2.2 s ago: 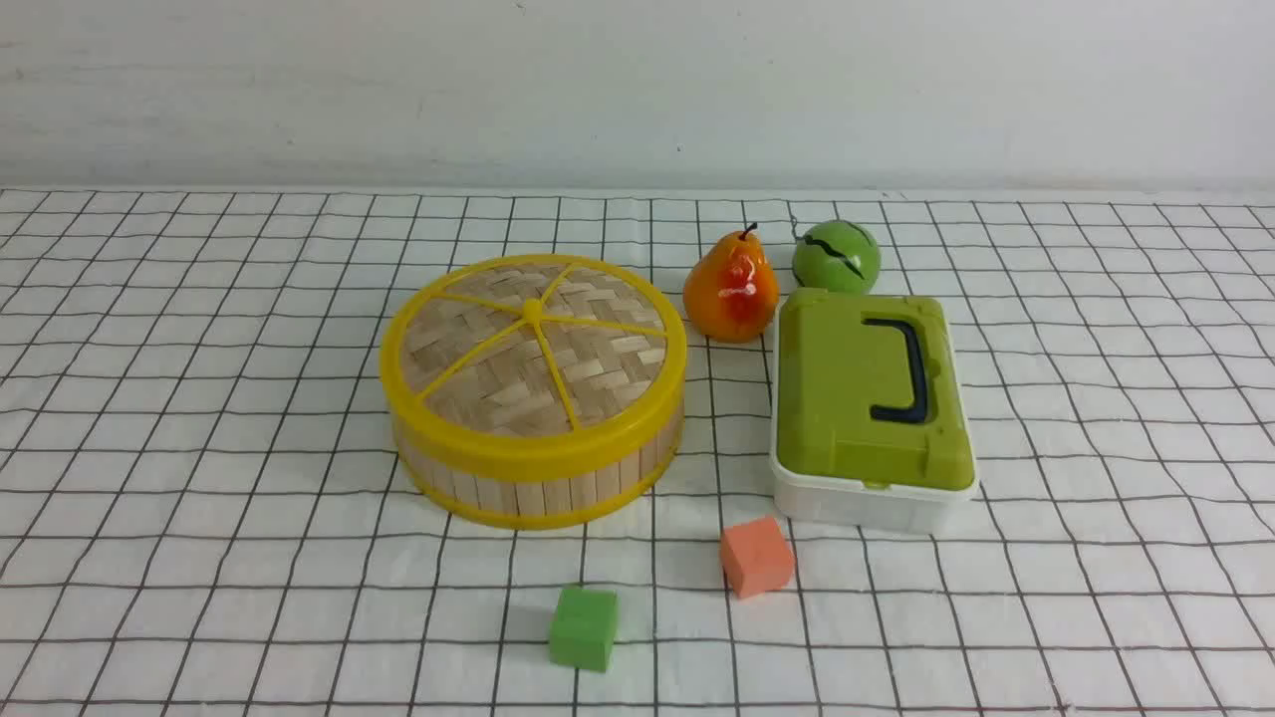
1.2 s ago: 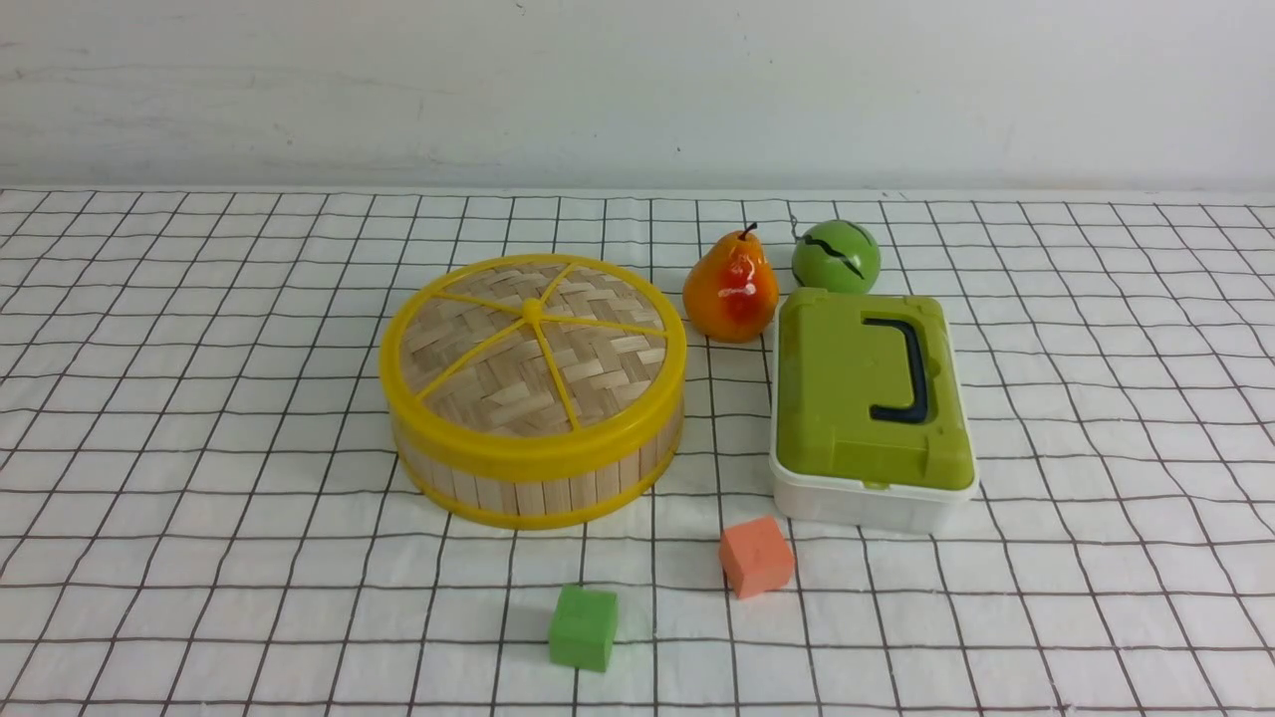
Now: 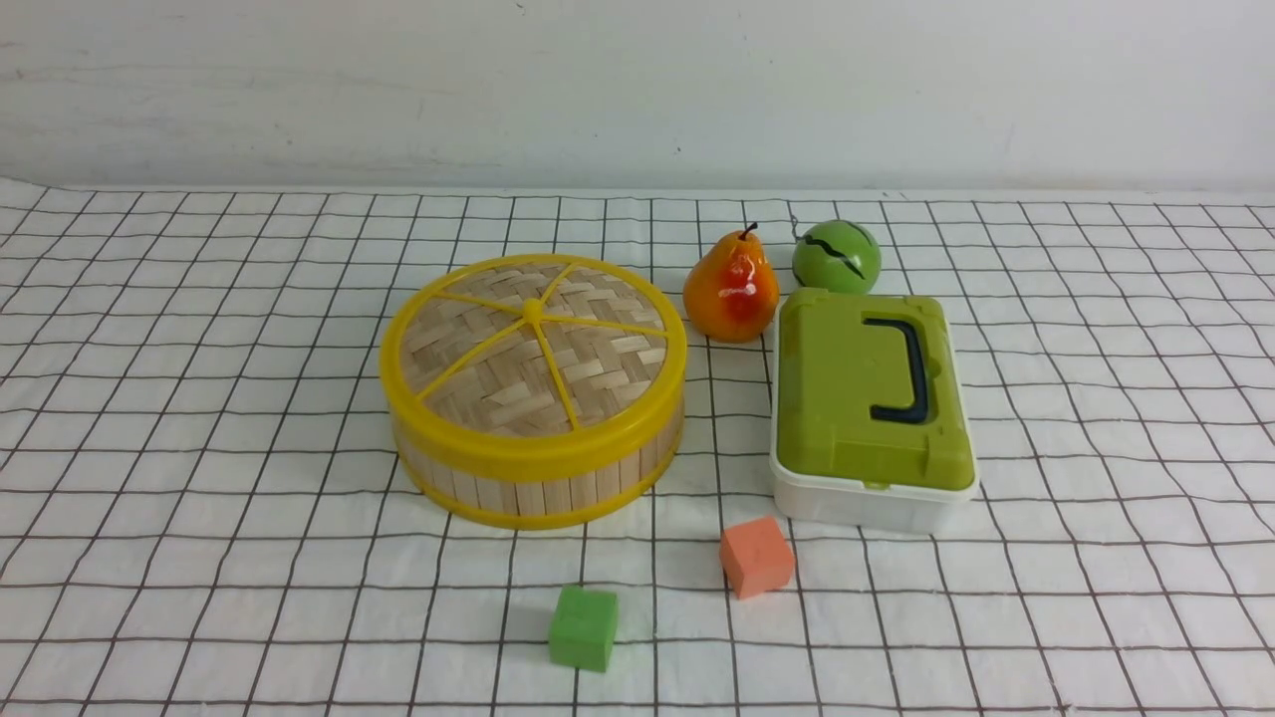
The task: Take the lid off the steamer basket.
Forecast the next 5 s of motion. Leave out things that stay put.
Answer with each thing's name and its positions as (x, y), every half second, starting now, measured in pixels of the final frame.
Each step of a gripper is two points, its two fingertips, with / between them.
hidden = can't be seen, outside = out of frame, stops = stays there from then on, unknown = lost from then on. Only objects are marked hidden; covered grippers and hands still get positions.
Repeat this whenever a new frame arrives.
yellow-rimmed woven bamboo steamer lid: (534, 358) (534, 358) (534, 358) (534, 358) (534, 358) (534, 358) (534, 358) (534, 358) (534, 358) (478, 242) (304, 172)
robot's left gripper: outside outside outside outside outside outside (479, 328)/(479, 328) (517, 219)/(517, 219) (527, 296)/(575, 311) (519, 281)/(536, 285) outside

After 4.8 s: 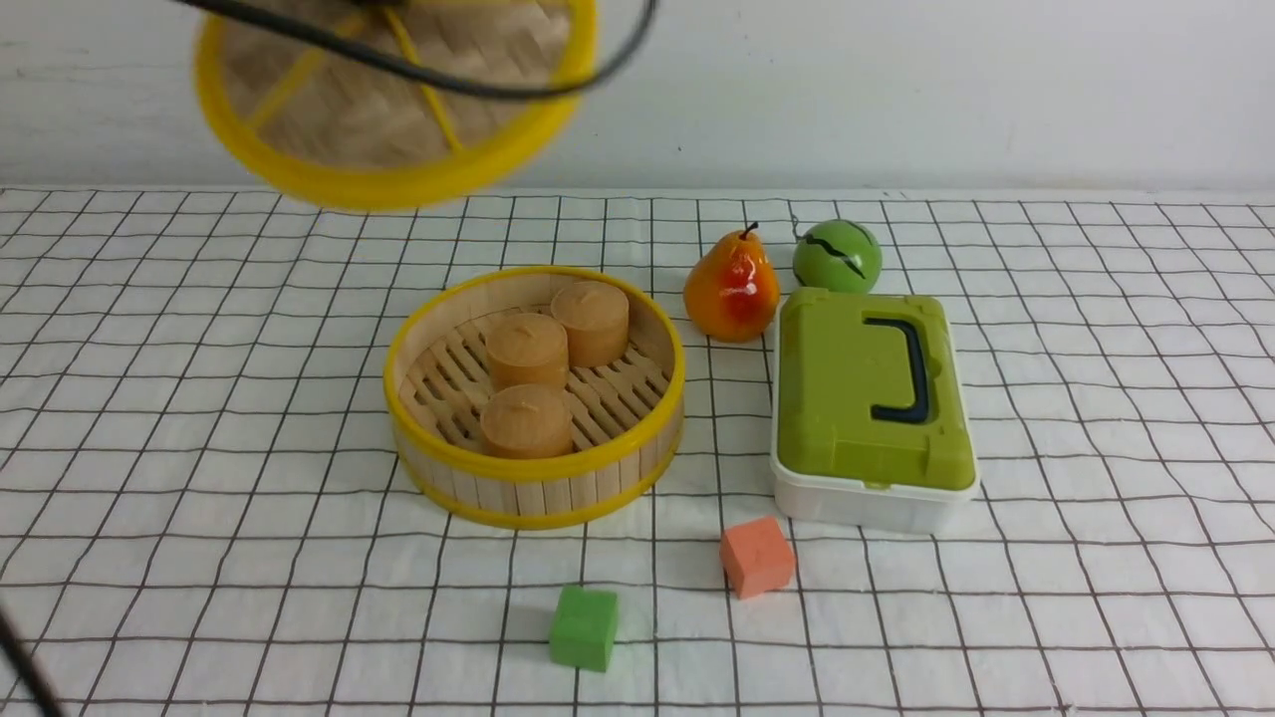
yellow-rimmed woven bamboo steamer lid: (394, 68) (167, 329) (205, 385) (227, 418) stops
robot's left gripper: outside (145, 273)/(165, 270) (183, 364)/(231, 356) outside (107, 321)/(107, 321) outside outside outside stops

